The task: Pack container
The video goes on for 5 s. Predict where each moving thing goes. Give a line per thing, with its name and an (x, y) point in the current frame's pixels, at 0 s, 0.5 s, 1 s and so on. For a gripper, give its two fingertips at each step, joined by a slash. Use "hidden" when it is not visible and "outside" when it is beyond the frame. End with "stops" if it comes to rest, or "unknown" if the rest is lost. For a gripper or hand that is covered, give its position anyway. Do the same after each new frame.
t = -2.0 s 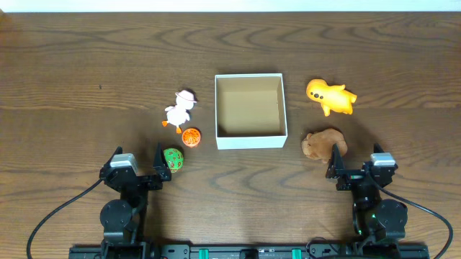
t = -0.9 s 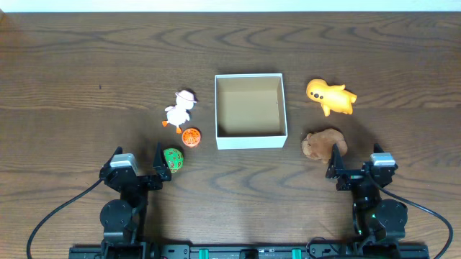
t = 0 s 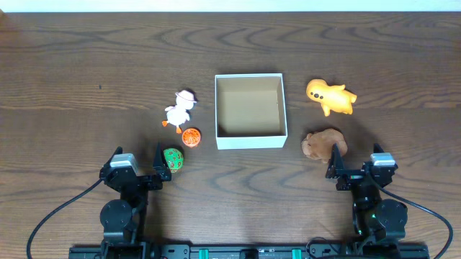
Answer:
brown plush animal: (325, 145) (325, 145) (325, 145) (325, 145) (325, 145) (325, 145) (325, 145) (325, 145) (328, 145) (325, 136) (290, 87)
robot's left gripper: (122, 148)/(159, 144) (133, 152)/(167, 149) (127, 125)/(164, 122) (115, 110)/(152, 106) (112, 115)/(149, 109) stops
robot's right gripper: (335, 144)/(373, 144) (322, 149)/(357, 144) (330, 131)/(370, 129) (323, 106)/(360, 103) (323, 104)/(359, 107) (325, 129)/(358, 133) (316, 139)/(353, 141) (309, 143)/(343, 144) (318, 146)/(337, 147) (331, 146)/(333, 146) (280, 86)/(282, 85)

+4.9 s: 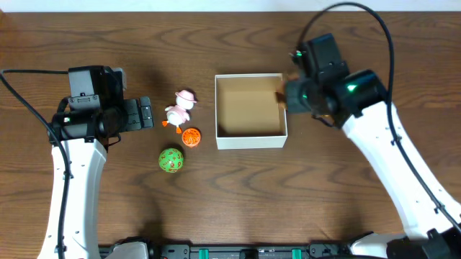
brown plush animal: (300, 89) (257, 84) (241, 103) (240, 106) (239, 112) (238, 116) stops
robot's right gripper: (292, 92)/(295, 92) (249, 93)/(251, 93) (238, 101)/(243, 101) (229, 101)/(252, 100) (227, 94)/(255, 92) (245, 88)/(277, 85) (337, 78)/(372, 90) (322, 87)/(353, 94) (321, 89)/(349, 98) (330, 94)/(339, 96) (327, 95)/(330, 96)

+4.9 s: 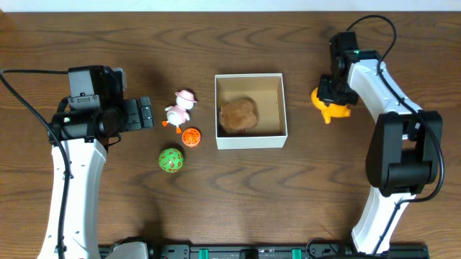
yellow rubber figure: (332, 104) (315, 85) (272, 89) (260, 98) (259, 97) (257, 96) (258, 97) stops
robot's right gripper: (330, 99)/(334, 100) (313, 76)/(316, 76) (266, 85)/(268, 85) (259, 93)/(265, 93) (253, 85)/(275, 83) (269, 73)/(270, 72) (263, 94)/(263, 94) (264, 91)/(264, 91) (262, 75)/(262, 75) (254, 94)/(254, 94) (271, 75)/(275, 75)

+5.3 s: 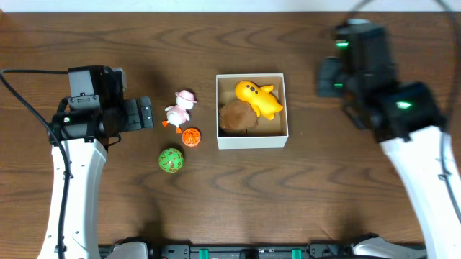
white duck toy with pink hat: (179, 111) (179, 111) (179, 111) (180, 111) (184, 114) (182, 111) (208, 101) (256, 130) (266, 132) (262, 130) (261, 130)
robot's left gripper: (112, 116)/(149, 110) (117, 119)/(153, 110) (139, 114)/(168, 114) (152, 105)/(178, 113) (172, 115)/(188, 125) (176, 112)/(179, 114) (193, 96)/(193, 96) (243, 125)/(243, 126) (257, 123)/(257, 124) (256, 113)/(262, 132) (256, 103)/(266, 125)
robot's right gripper: (332, 68)/(343, 69) (369, 76)/(412, 93) (368, 78)/(412, 95) (368, 83)/(412, 99) (368, 86)/(411, 102) (367, 87)/(411, 104) (367, 89)/(411, 105) (367, 91)/(411, 107) (367, 93)/(411, 109) stops

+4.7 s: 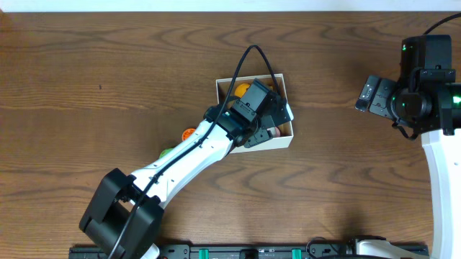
green patterned ball: (171, 160) hidden (171, 160) (171, 160) (171, 162) (172, 164) (173, 153) (200, 124) hidden hidden (236, 128)
robot's left gripper: (255, 111)/(264, 132) (245, 103)/(258, 123) (162, 121)/(188, 128) (154, 142)/(175, 142) (156, 163)/(180, 163) (163, 168)/(186, 166) (166, 165)/(182, 164) (193, 113)/(210, 114) (228, 120)/(244, 124) (230, 127)/(247, 132) (227, 121)/(253, 128)

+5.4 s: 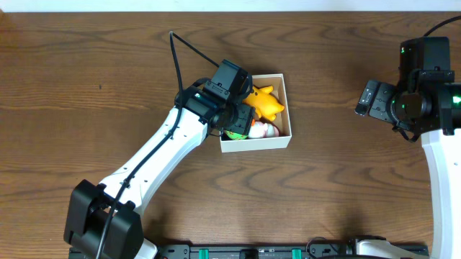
robot's left gripper: (230, 116)/(248, 121) (235, 122)/(237, 123) (243, 133)/(246, 134) (240, 129)/(243, 130) (204, 113)/(222, 118) (219, 120)/(232, 125) (222, 123)/(234, 128) (221, 120)/(235, 125) (231, 112)/(245, 118) (232, 123)/(245, 128) (232, 117)/(243, 121)

